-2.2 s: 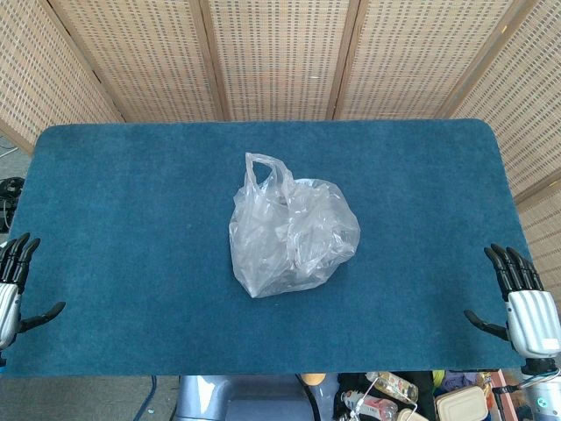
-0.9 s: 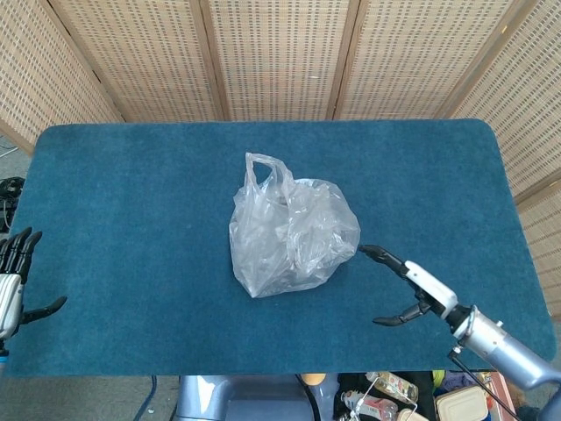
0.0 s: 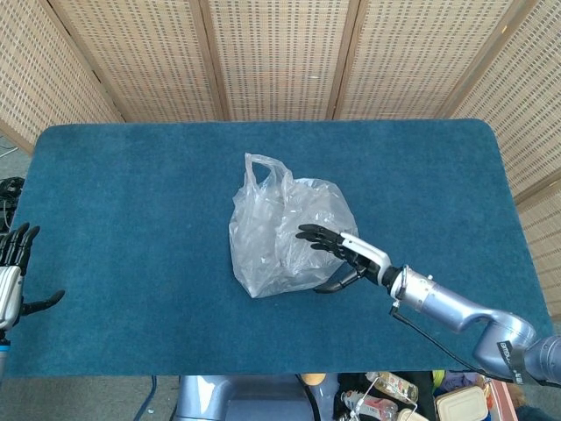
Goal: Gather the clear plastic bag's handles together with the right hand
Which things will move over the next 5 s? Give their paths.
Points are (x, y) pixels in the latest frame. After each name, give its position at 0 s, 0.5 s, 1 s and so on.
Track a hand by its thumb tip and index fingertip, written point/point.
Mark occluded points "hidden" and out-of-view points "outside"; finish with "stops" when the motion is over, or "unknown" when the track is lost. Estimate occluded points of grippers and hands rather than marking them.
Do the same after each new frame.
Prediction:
right robot hand: (315, 290)/(298, 227) (293, 289)/(277, 234) (301, 278)/(289, 225) (329, 290)/(312, 228) (336, 305)/(317, 248) (308, 306)/(290, 254) (283, 276)/(271, 227) (286, 246)/(282, 207) (293, 233)/(282, 198) (301, 221)/(280, 181) (298, 223)/(278, 174)

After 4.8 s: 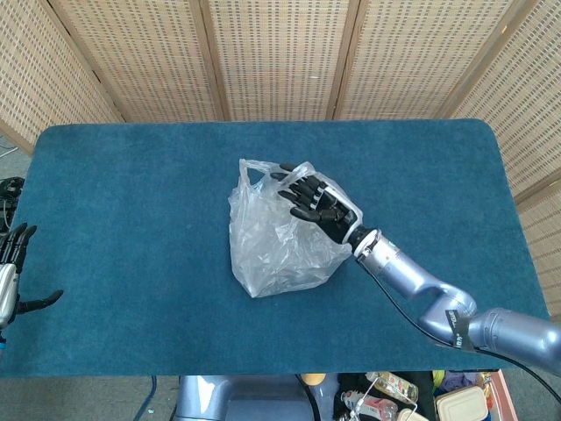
left robot hand: (62, 290)/(37, 226) (62, 291)/(36, 226) (65, 292)/(41, 227) (68, 291)/(44, 227) (81, 283)/(61, 219) (118, 256)/(108, 190) (158, 214)/(152, 149) (201, 182)/(203, 132) (235, 183)/(245, 144) (253, 191)/(260, 164) (262, 184)/(263, 173)
right robot hand: (308, 213)/(280, 166) (291, 233)/(280, 183) (304, 226)/(292, 177) (306, 216)/(289, 177) (314, 219)/(292, 189) (319, 237)/(304, 212) (326, 254)/(310, 229) (327, 254)/(311, 230) (327, 249)/(312, 225) stops

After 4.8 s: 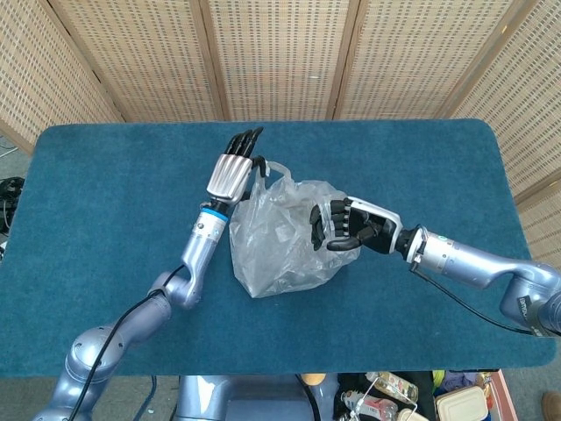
left robot hand: (260, 190)/(264, 176) (265, 176)/(262, 170) (268, 155)/(264, 152) (271, 155)/(268, 146) (277, 150)/(255, 85) (281, 159)/(259, 84) (285, 158)/(268, 82) (289, 157)/(276, 81) (298, 157)/(288, 81) (310, 161)/(303, 84) (311, 161)/(304, 83)
right robot hand: (327, 246)/(311, 223) (324, 249)/(309, 226) (322, 251)/(306, 228) (319, 254)/(305, 231) (317, 251)/(303, 228) (321, 224)/(310, 203) (321, 213)/(311, 192) (321, 203)/(308, 180) (315, 204)/(299, 177) (307, 207)/(293, 177) (298, 209)/(284, 179)

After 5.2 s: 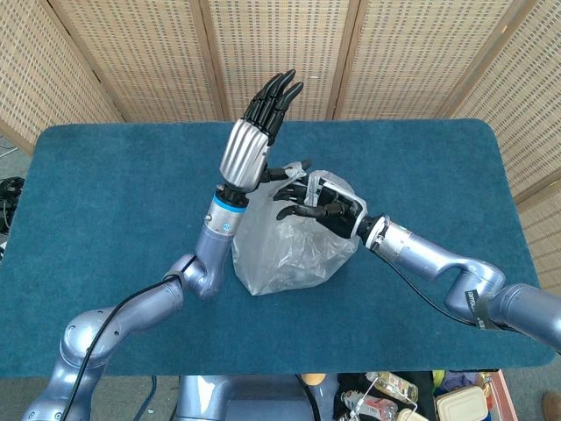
left robot hand: (311, 160)/(303, 82) (309, 160)/(298, 80) (311, 156)/(302, 77) (312, 158)/(299, 77) (313, 155)/(299, 74) (311, 156)/(298, 75) (310, 156)/(296, 74) (308, 153)/(292, 71) (305, 150)/(289, 69) (302, 146)/(285, 65) (296, 146)/(280, 63)
right robot hand: (294, 210)/(280, 181) (299, 198)/(278, 168) (299, 200)/(280, 168) (296, 197)/(275, 162) (292, 201)/(272, 162) (294, 196)/(275, 154) (296, 195)/(278, 152) (296, 200)/(280, 158) (296, 203)/(279, 170) (295, 203)/(282, 179) (295, 199)/(284, 177)

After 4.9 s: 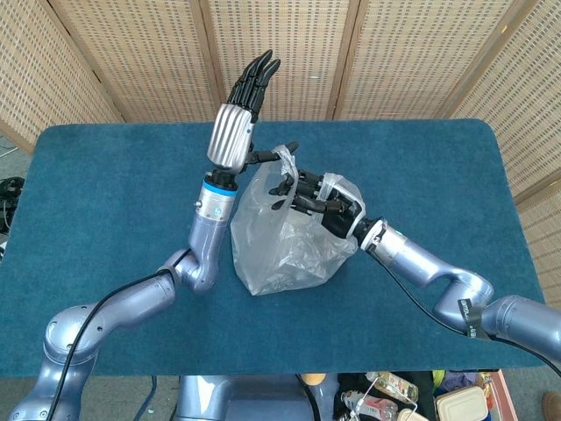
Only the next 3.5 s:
clear plastic bag: (292, 225) (292, 226) (292, 226) (293, 227) (296, 226) (303, 223) (305, 226) (310, 221)
left robot hand: (297, 143)/(280, 60) (291, 158)/(281, 75) (274, 159)/(263, 74) (220, 150)/(200, 63) (148, 164)/(123, 82) (94, 208)/(64, 135) (52, 267)/(18, 203) (48, 282)/(15, 217)
right robot hand: (295, 199)/(283, 177) (296, 196)/(287, 179) (298, 196)/(291, 180) (302, 193)/(297, 176) (307, 181)/(304, 172) (327, 174)/(325, 168) (331, 180)/(329, 176) (334, 170)/(332, 165)

